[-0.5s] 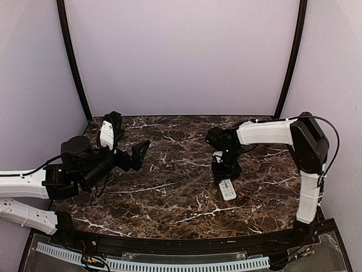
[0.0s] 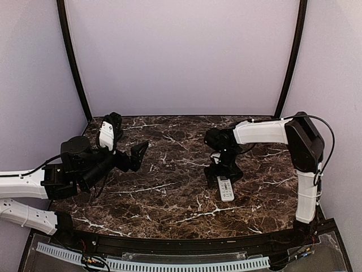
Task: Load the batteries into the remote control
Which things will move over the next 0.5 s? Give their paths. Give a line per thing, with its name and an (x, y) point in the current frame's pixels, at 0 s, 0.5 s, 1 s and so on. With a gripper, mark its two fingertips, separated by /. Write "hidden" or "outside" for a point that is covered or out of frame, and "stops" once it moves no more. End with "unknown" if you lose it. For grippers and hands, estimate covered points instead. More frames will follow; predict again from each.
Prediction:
robot's left gripper: (123, 132)/(147, 142) (108, 123)/(132, 126)
robot's right gripper: (210, 187)/(231, 183) (227, 133)/(247, 134)

